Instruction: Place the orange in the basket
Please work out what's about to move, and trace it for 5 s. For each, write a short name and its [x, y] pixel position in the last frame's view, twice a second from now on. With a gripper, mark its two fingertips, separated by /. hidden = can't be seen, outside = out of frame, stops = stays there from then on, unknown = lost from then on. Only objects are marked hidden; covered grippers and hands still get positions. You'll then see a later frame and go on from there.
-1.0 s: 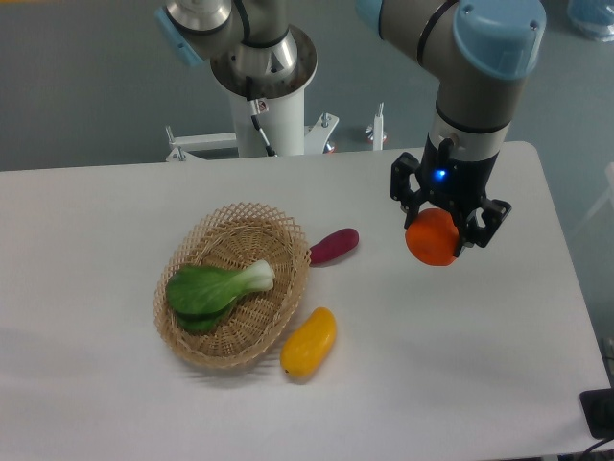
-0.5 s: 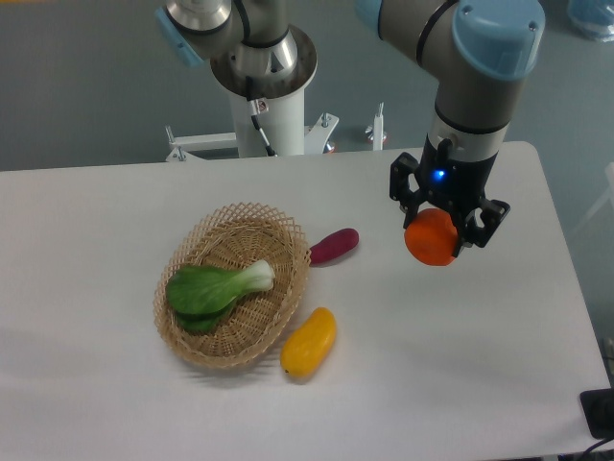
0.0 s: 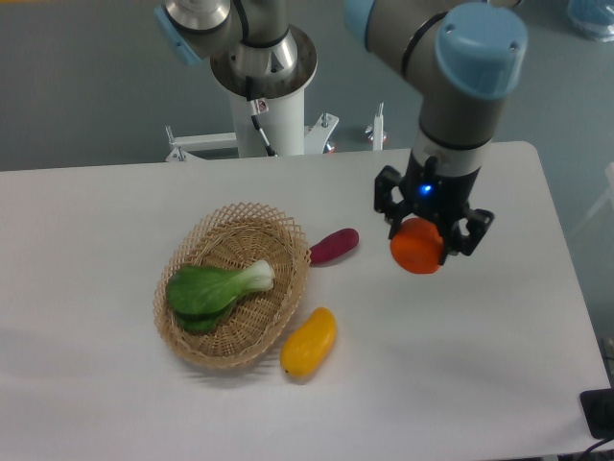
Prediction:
orange: [417, 246] [331, 272] [270, 266] [246, 254] [251, 242] [253, 239] [256, 239] [256, 242] [256, 243] [259, 241] [261, 240]
gripper: [443, 259]/[398, 236] [350, 281]/[306, 264] [267, 298]/[227, 284] [264, 262]/[234, 240] [266, 252]/[237, 230] [266, 247]/[238, 225] [271, 248]/[242, 226] [274, 251]/[241, 227] [286, 261]/[244, 233] [317, 277]/[265, 252] [392, 251]/[336, 220]

